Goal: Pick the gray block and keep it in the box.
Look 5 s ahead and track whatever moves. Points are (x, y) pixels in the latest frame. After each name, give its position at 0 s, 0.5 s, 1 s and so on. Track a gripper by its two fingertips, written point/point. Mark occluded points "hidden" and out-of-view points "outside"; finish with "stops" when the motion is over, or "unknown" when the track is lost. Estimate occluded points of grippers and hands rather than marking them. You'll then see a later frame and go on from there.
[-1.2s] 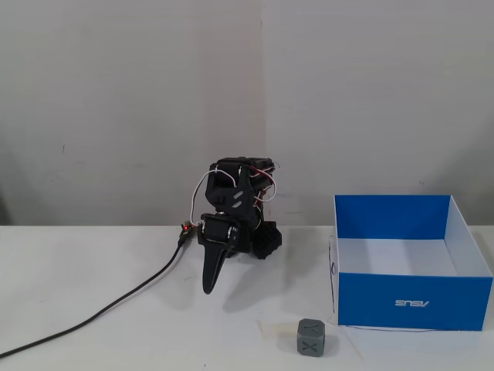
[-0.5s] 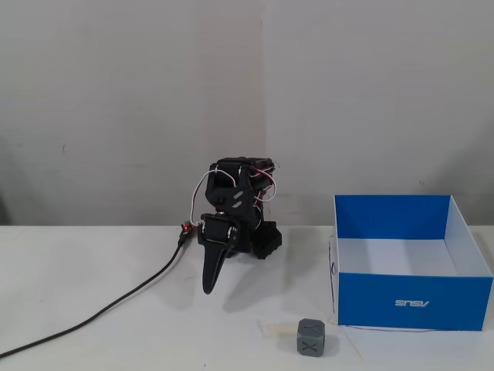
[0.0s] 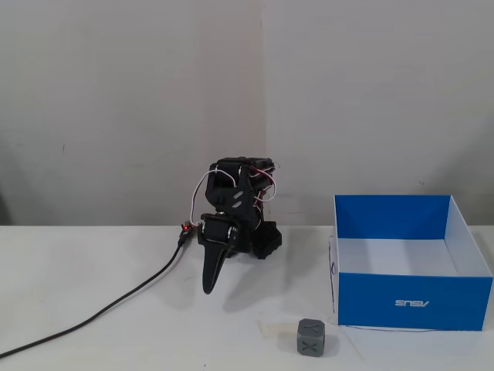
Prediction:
gripper: (211, 294)/(211, 294) (211, 294)/(211, 294) (216, 297)/(216, 297) (237, 297)/(237, 297) (248, 290)/(248, 290) (279, 293)/(279, 293) (301, 301)/(301, 301) (312, 316)/(317, 325) (306, 319)/(310, 335) (307, 322)/(312, 341) (315, 327)/(320, 339)

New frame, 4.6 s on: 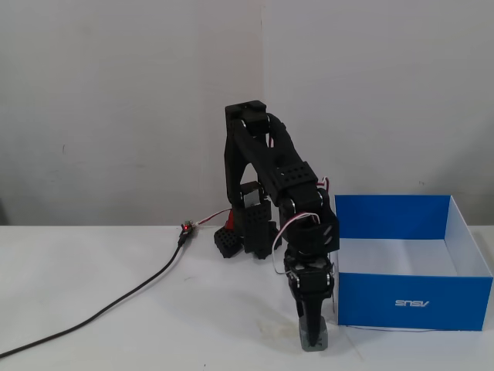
gray block: (313, 333) (315, 332) (316, 314) (342, 258) (369, 225) (391, 203) (374, 273) stops
gripper: (307, 323)/(312, 342) (316, 327)/(320, 339) (314, 316)/(320, 328) (336, 263)/(347, 269) (377, 216)/(394, 216) (381, 209)/(398, 208) (381, 209)/(405, 207) (333, 249)/(336, 249) (240, 287)/(240, 287) (232, 294)/(233, 294) (230, 296)/(230, 296)

